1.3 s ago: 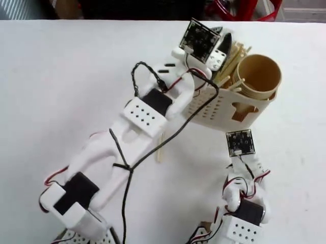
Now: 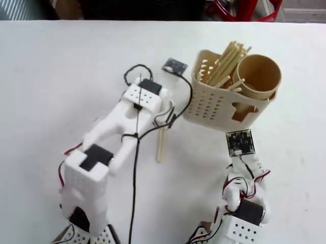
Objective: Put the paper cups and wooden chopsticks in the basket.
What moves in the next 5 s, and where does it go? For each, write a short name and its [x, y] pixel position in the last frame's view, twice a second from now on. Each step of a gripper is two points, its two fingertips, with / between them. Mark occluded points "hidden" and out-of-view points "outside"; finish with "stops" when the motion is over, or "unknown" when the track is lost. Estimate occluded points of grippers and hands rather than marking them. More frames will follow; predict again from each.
wooden chopstick: [163, 126] [157, 124] [149, 119] [150, 118] [151, 118] [151, 100] [158, 54] [200, 62] [232, 40] [237, 41] [232, 41]
left gripper: [158, 115]/[169, 119] [151, 115]/[161, 119] [145, 111]/[154, 115] [148, 107]/[156, 111] [153, 107]/[157, 110] [152, 90]/[157, 93] [160, 44]/[165, 47] [195, 65]/[201, 70] [247, 17]/[253, 21] [247, 26]/[252, 30] [236, 31]/[242, 35]

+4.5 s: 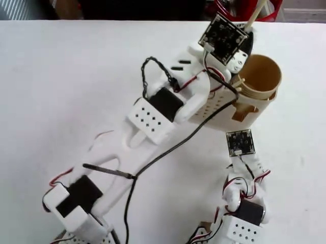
wooden chopstick: [237, 41] [232, 41] [230, 41] [218, 61] [214, 66] stops
left gripper: [247, 26]/[252, 30] [236, 31]/[242, 35] [234, 30]/[241, 36] [226, 36]/[233, 42] [185, 58]/[193, 66] [137, 112]/[145, 122] [130, 129]/[137, 138] [123, 124]/[130, 131] [116, 120]/[124, 125] [102, 116]/[111, 119] [94, 144]/[102, 147]

